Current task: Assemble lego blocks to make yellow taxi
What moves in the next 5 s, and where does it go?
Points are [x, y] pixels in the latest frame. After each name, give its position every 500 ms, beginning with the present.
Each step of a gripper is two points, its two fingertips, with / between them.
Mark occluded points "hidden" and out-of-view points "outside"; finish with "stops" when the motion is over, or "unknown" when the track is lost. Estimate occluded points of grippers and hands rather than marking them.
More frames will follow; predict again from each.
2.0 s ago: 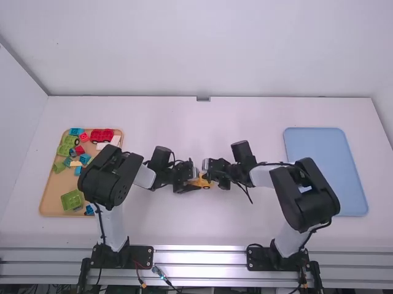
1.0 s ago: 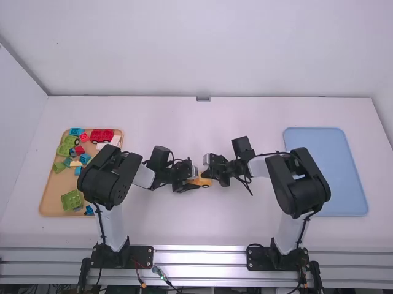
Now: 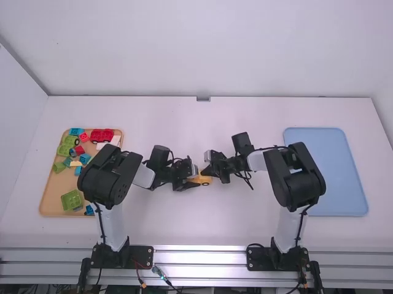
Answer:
robot's left gripper: [198, 171]/[199, 184] [199, 172]/[200, 185] [199, 172]/[200, 185] [199, 167]/[201, 189] [193, 162]/[198, 185] [131, 137]/[153, 149] [74, 152]/[97, 140] [71, 156]/[91, 140] [68, 160]/[80, 147] [72, 164]/[79, 154] [74, 166]/[80, 156]
robot's right gripper: [201, 173]/[201, 173] [200, 170]/[200, 170] [209, 163]/[209, 157] [213, 157]/[220, 136] [207, 156]/[216, 135] [207, 149]/[217, 128] [207, 148]/[217, 126] [208, 145]/[221, 124] stops

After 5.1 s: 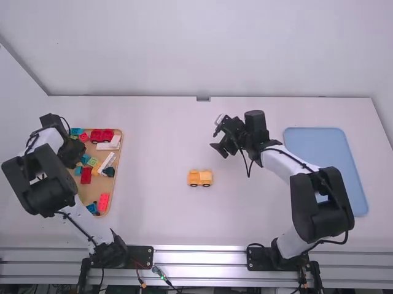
robot's left gripper: [74, 165]/[80, 156] [74, 170]/[80, 159] [75, 168]/[80, 159] [73, 167]/[79, 158] [72, 168]/[78, 160] [74, 170]/[80, 162] stops

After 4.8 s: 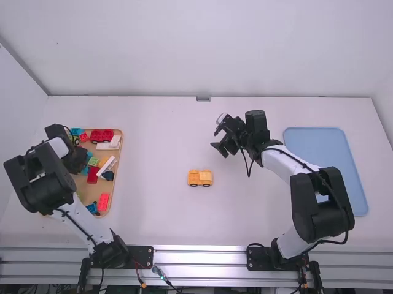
robot's left gripper: [80, 169]/[82, 163] [78, 168]/[80, 163] [79, 168]/[80, 164] [74, 163]/[76, 159] [105, 128]/[109, 124] [168, 123]/[172, 124] [183, 127]/[187, 130] [180, 135]/[184, 137] [182, 137]/[186, 140] [183, 137]/[187, 140] [187, 135]/[191, 138]
robot's right gripper: [211, 144]/[225, 124] [211, 143]/[225, 125] [211, 143]/[225, 125] [207, 135]/[222, 118] [201, 119]/[216, 107] [192, 116]/[194, 110] [195, 125]/[195, 124] [193, 135]/[196, 133] [194, 133]/[196, 125] [193, 135]/[194, 128] [193, 137]/[193, 131]

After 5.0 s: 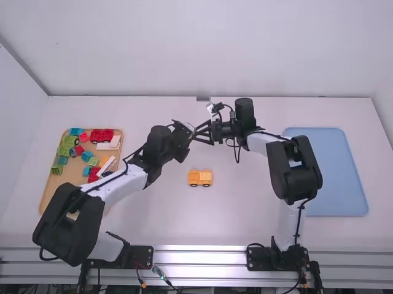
yellow lego brick: hidden hidden hidden hidden hidden hidden [196, 142] [187, 159] [177, 176] [172, 179] [171, 179]
robot's left gripper: [187, 135]/[191, 138] [186, 137]/[190, 140] [185, 137]/[189, 140] [186, 136]/[190, 139] [181, 130]/[194, 142] [175, 141]/[194, 155] [123, 129]/[147, 130] [104, 135]/[126, 128] [102, 137]/[124, 130] [95, 142]/[117, 132] [92, 142]/[114, 131]
robot's right gripper: [193, 137]/[193, 131] [187, 138]/[189, 133] [186, 138]/[188, 134] [186, 136]/[188, 134] [185, 137]/[186, 134] [190, 130]/[192, 127] [193, 138]/[198, 135] [170, 165]/[173, 158] [172, 175]/[172, 168] [173, 179]/[172, 173] [171, 179]/[171, 173]

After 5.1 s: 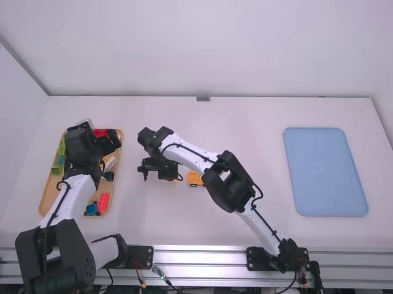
yellow lego brick: [171, 179] [171, 179] [171, 179] [171, 179] [171, 179] [172, 179] [172, 179] [173, 179] [174, 177] [175, 174] [176, 172]
robot's left gripper: [92, 142]/[114, 131] [92, 143]/[115, 132] [100, 144]/[121, 134] [151, 149]/[169, 165] [170, 159]/[171, 182] [171, 166]/[170, 188] [172, 171]/[172, 187] [171, 177]/[171, 185] [171, 177]/[173, 183] [168, 179]/[174, 183] [174, 169]/[180, 167]
robot's right gripper: [171, 179]/[171, 172] [168, 182]/[170, 160] [179, 144]/[188, 123] [214, 138]/[233, 123] [225, 141]/[244, 128] [224, 141]/[243, 128] [224, 141]/[243, 128] [224, 141]/[243, 128] [224, 140]/[243, 127] [224, 138]/[243, 123] [224, 138]/[243, 124]

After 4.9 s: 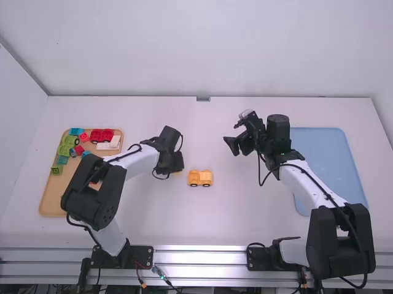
yellow lego brick: [176, 171] [173, 176] [171, 180] stops
robot's left gripper: [174, 168]/[180, 167] [168, 181]/[172, 175] [170, 181]/[170, 175] [170, 188]/[171, 167] [164, 169]/[180, 150] [167, 134]/[189, 144] [179, 139]/[181, 162] [179, 155]/[177, 179] [167, 163]/[169, 186] [172, 169]/[172, 189] [174, 177]/[174, 184]
robot's right gripper: [224, 138]/[243, 124] [224, 138]/[243, 124] [224, 139]/[243, 125] [224, 140]/[243, 126] [224, 140]/[243, 126] [224, 139]/[243, 125] [224, 138]/[243, 124] [224, 138]/[243, 124] [222, 139]/[241, 124] [214, 143]/[232, 126] [216, 142]/[234, 125]

